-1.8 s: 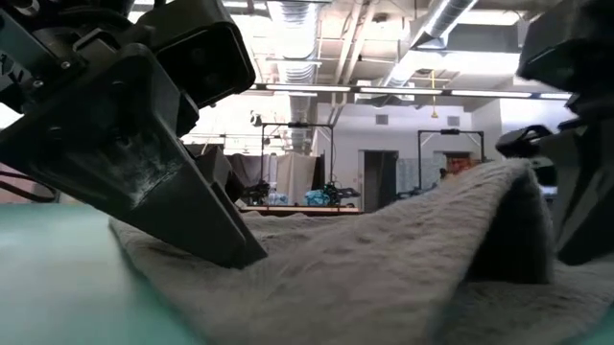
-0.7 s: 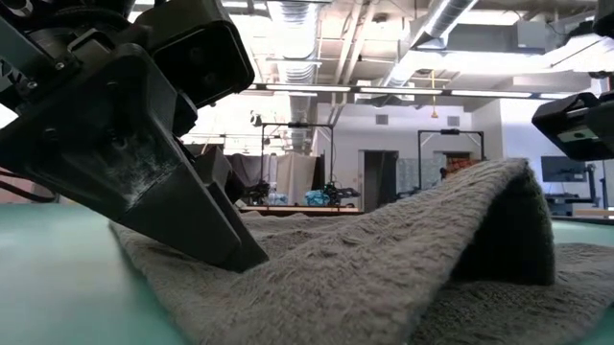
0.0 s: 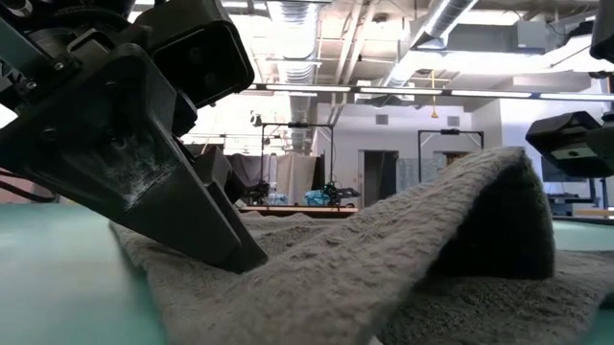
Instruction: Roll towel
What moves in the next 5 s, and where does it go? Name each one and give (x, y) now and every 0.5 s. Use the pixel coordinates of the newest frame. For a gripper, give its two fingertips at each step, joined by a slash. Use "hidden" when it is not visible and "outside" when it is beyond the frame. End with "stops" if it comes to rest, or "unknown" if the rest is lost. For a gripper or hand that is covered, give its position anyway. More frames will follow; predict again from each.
grey towel: (381, 265) (382, 264) (386, 266) (386, 270) (382, 276) (381, 277) (361, 277) (240, 279) (149, 276) (149, 276) (143, 270)
left gripper: (240, 272)/(265, 261) (240, 272)/(265, 261) (240, 272)/(265, 261) (240, 272)/(266, 262) (240, 272)/(266, 263) (240, 272)/(265, 265) (238, 271)/(264, 265) outside outside (100, 210)/(126, 215) (27, 218)/(75, 234)
right gripper: outside outside outside outside outside outside (578, 187)/(567, 181) (500, 168)/(480, 160) (414, 149)/(401, 145) (294, 184)/(286, 179) (237, 210)/(230, 206)

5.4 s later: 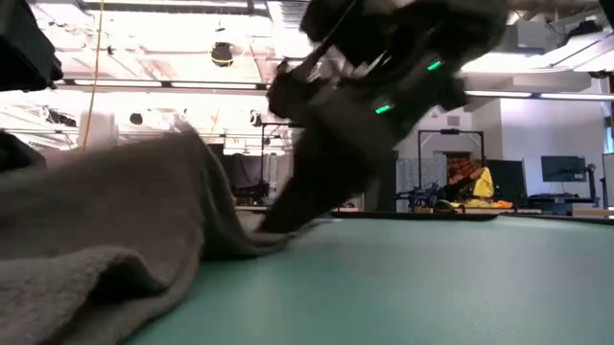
grey towel: (107, 235) (115, 218) (117, 218) (225, 230) (317, 240) (317, 240) (330, 241) (365, 245) (365, 245) (369, 242) (368, 252)
left gripper: outside outside outside outside (94, 172)/(101, 172) (0, 218)/(11, 217) (30, 215)/(41, 214) (106, 203)/(116, 203) (165, 218)/(172, 218) (139, 211)/(163, 211) (157, 210)/(176, 210)
right gripper: (272, 233)/(260, 228) (290, 158)/(285, 154) (332, 221)/(325, 219) (514, 224)/(502, 223) outside (595, 222)/(582, 218) (598, 248)/(582, 245) outside (607, 187)/(595, 182) (491, 202)/(478, 194) (522, 189)/(508, 181)

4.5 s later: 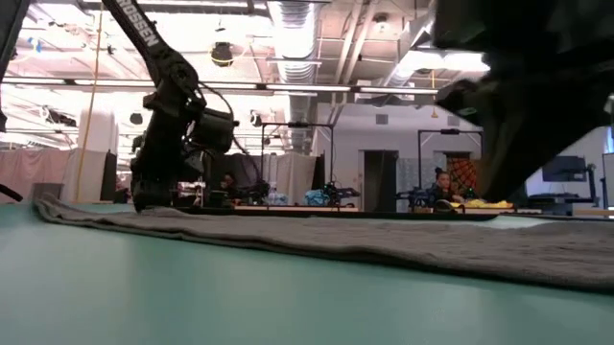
grey towel: (369, 242) (368, 252) (366, 261) (365, 270) (365, 270) (293, 275) (159, 274) (126, 272) (125, 271) (123, 271) (116, 269)
left gripper: (139, 211)/(163, 211) (157, 210)/(176, 210) (174, 208)/(188, 208) (192, 207)/(201, 207) (213, 198)/(223, 201) (133, 230)/(151, 227) (23, 230)/(37, 228) outside outside outside outside
right gripper: (491, 202)/(478, 194) (522, 189)/(508, 181) (553, 175)/(539, 168) (583, 162)/(570, 155) (566, 160)/(554, 153) (532, 224)/(516, 216) (435, 154)/(423, 142) (351, 56)/(339, 43) (379, 119)/(307, 79) (371, 214)/(263, 144) (277, 315)/(176, 195)

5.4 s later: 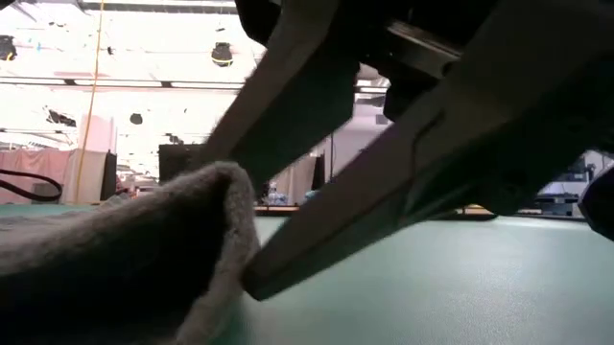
grey towel: (113, 261) (118, 194) (129, 202) (137, 225) (146, 226) (160, 230) (167, 238) (175, 246) (178, 248) (185, 249) (141, 205)
right gripper: (251, 289)/(187, 177) (253, 153)/(225, 107) (265, 137)/(253, 118) (274, 163)/(263, 144) (305, 175)/(294, 156) (361, 199)/(350, 180) (354, 200)/(342, 182) (346, 201)/(335, 183) (346, 197)/(335, 181) (369, 202)/(356, 184) (292, 162)/(284, 149)

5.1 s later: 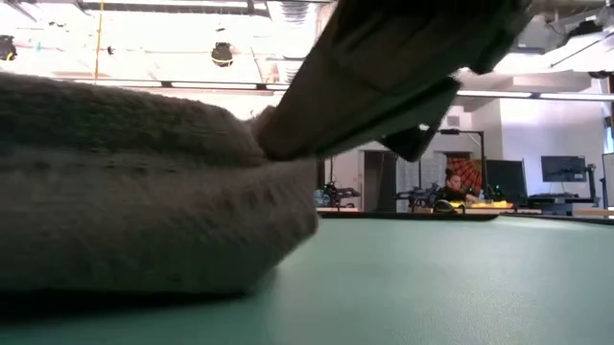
grey towel: (129, 195) (129, 187) (120, 222) (149, 257) (151, 257) (155, 257) (165, 264) (167, 266) (167, 267) (164, 259) (161, 235)
right gripper: (271, 151)/(265, 140) (238, 102)/(248, 115) (226, 161)/(238, 171) (280, 220)/(291, 226) (283, 220)/(293, 226) (287, 199)/(293, 203) (328, 140)/(319, 132) (370, 234)/(311, 176) (370, 310)/(288, 218) (323, 288)/(284, 228) (296, 235)/(294, 222)

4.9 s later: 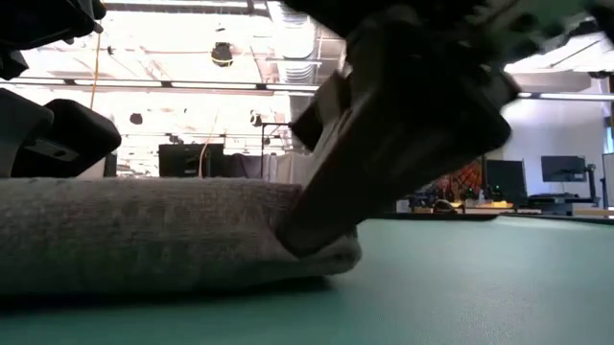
grey towel: (158, 238) (173, 222) (161, 228) (161, 229) (161, 230) (166, 234) (175, 238) (178, 240) (158, 230) (153, 229) (157, 235)
right gripper: (291, 244)/(286, 227) (319, 196)/(324, 199) (302, 215)/(319, 218) (301, 217)/(318, 221) (301, 219)/(317, 223) (307, 214)/(322, 218) (318, 204)/(332, 209) (322, 202)/(336, 207) (303, 231)/(319, 233) (300, 237)/(316, 239) (300, 238)/(317, 240)

